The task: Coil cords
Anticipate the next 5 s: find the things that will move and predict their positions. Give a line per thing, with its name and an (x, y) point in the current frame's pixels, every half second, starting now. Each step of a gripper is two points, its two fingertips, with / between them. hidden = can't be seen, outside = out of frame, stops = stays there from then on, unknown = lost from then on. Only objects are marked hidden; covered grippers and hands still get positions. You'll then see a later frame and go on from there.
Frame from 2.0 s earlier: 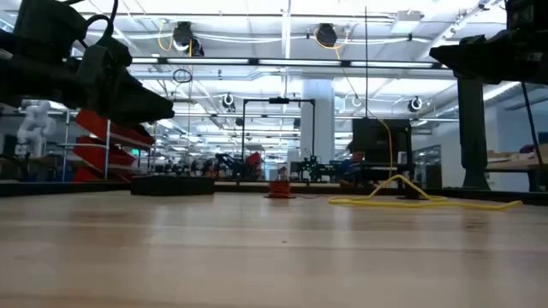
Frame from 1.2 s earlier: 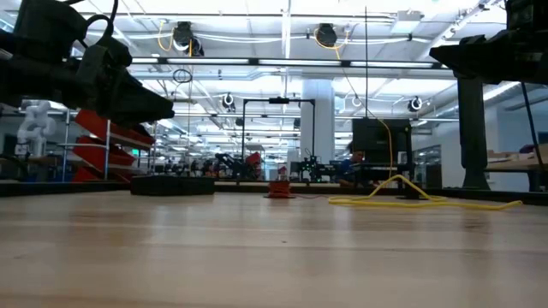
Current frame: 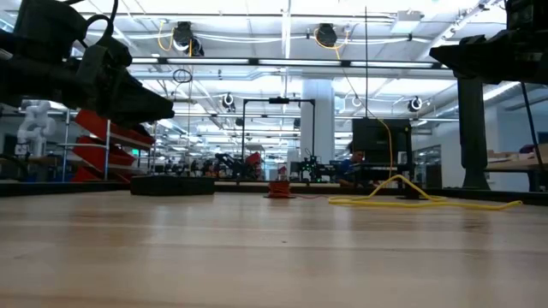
robot's left gripper: (175, 115)/(173, 108) (175, 115)/(173, 108) (175, 115)/(173, 108) (176, 111)/(174, 113) (176, 112)/(174, 112) outside (199, 25)/(200, 21) (216, 100)/(216, 93) outside outside (226, 21)/(227, 15)

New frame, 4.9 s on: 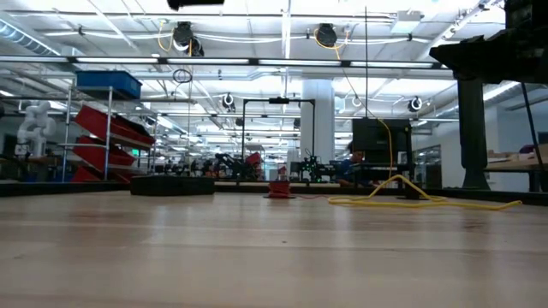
spool of red wire: (279, 189) (279, 189) (279, 189) (279, 189) (279, 189) (279, 189) (279, 189) (279, 189) (279, 188) (273, 180) (269, 180)
robot's left gripper: (226, 4)/outside (241, 98)/(243, 96) (264, 162)/(267, 162) (257, 178)/(259, 181) (250, 172)/(254, 175) (255, 163)/(259, 161) (257, 162)/(261, 160) stops
robot's right gripper: (437, 51)/(430, 53) outside/(441, 5) outside/(413, 2) (344, 60)/(342, 59) (288, 131)/(288, 127) (276, 175)/(277, 164) (280, 188)/(282, 179) (281, 186)/(284, 179) (284, 184)/(284, 184) (294, 153)/(294, 153) (295, 144)/(295, 144)

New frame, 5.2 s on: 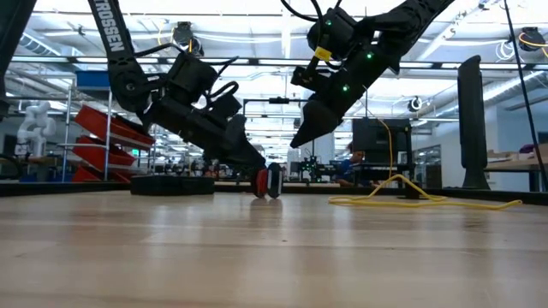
spool of red wire: (267, 181) (267, 180) (278, 180) (280, 162) (283, 144) (290, 111) (297, 78) (295, 80) (289, 90) (284, 97) (280, 97)
robot's left gripper: (259, 164)/(265, 162) (259, 172)/(265, 171) (273, 182)/(275, 182) (278, 170)/(278, 170) (271, 144)/(271, 144) (273, 108)/(273, 108) (286, 81)/(286, 81) (288, 77)/(288, 77) (273, 106)/(273, 106) (276, 88)/(276, 88) (268, 98)/(268, 98)
robot's right gripper: (295, 144)/(295, 143) (294, 143)/(294, 143) (294, 145)/(295, 144) (310, 157)/(310, 156) (308, 139)/(308, 138) (285, 119)/(286, 119) (284, 111)/(286, 111) (282, 104)/(283, 104) (292, 90)/(292, 90) (307, 115)/(307, 115) (300, 90)/(300, 90)

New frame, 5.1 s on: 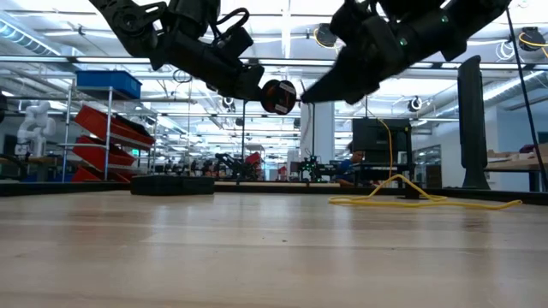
spool of red wire: (279, 97) (283, 93) (289, 84) (295, 74) (297, 68) (297, 66) (297, 67) (298, 67) (299, 67) (300, 70) (301, 74)
robot's left gripper: (268, 98)/(268, 98) (273, 95)/(273, 95) (284, 82)/(284, 82) (285, 77)/(285, 77) (288, 70)/(288, 70) (288, 70)/(288, 70) (287, 75)/(287, 75) (288, 72)/(289, 72) (289, 71)/(290, 71) (288, 71)/(291, 69) (285, 54)/(288, 52)
robot's right gripper: (306, 100)/(306, 101) (336, 98)/(336, 99) (325, 74)/(328, 73) (319, 63)/(323, 62) (310, 71)/(318, 71) (306, 70)/(313, 70) (306, 67)/(312, 67) (306, 66)/(312, 66) (307, 68)/(311, 68) (309, 71)/(312, 71) (309, 73)/(313, 73)

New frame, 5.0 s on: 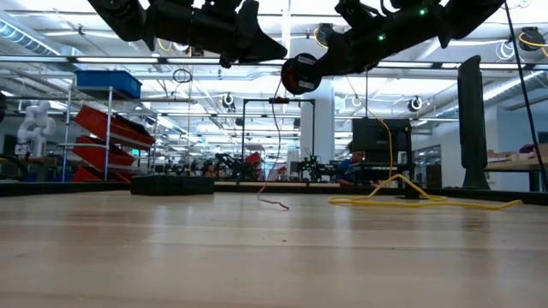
spool of red wire: (301, 74) (300, 73) (300, 73) (299, 72) (313, 151) (320, 191) (320, 191) (322, 191) (324, 190) (327, 177) (329, 167)
robot's left gripper: (285, 54)/(288, 52) (282, 58)/(286, 57) (283, 56)/(287, 54) (284, 58)/(287, 56) (285, 58)/(287, 57) (280, 94)/(282, 93) (289, 158)/(290, 158) (292, 159)/(293, 160) (293, 157)/(294, 158) stops
robot's right gripper: (309, 73)/(313, 73) (309, 72)/(312, 72) (308, 72)/(312, 72) (306, 69)/(310, 70) (306, 69)/(310, 69) (327, 119)/(328, 117) (323, 172)/(322, 167) (317, 184)/(316, 178) (317, 176)/(317, 175) (314, 152)/(314, 152) (328, 149)/(328, 149)

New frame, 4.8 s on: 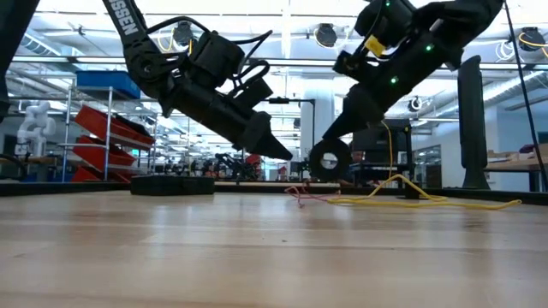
spool of red wire: (330, 160) (329, 178) (328, 178) (329, 179) (329, 179) (324, 141) (323, 111) (322, 82) (321, 52) (325, 64) (331, 91)
robot's left gripper: (290, 157)/(291, 157) (297, 152)/(298, 152) (299, 151)/(299, 150) (299, 151)/(299, 150) (299, 151)/(299, 151) (301, 142)/(302, 142) (313, 105)/(315, 102) (320, 86)/(326, 80) (334, 83)/(340, 77) (335, 87)/(335, 87) (340, 77)/(340, 77)
robot's right gripper: (328, 138)/(328, 138) (322, 157)/(322, 157) (322, 162)/(322, 162) (325, 168)/(326, 168) (325, 167)/(325, 167) (320, 124)/(320, 124) (333, 65)/(333, 65) (326, 42)/(326, 42) (324, 42)/(324, 42) (327, 49)/(327, 49) (330, 85)/(330, 85)

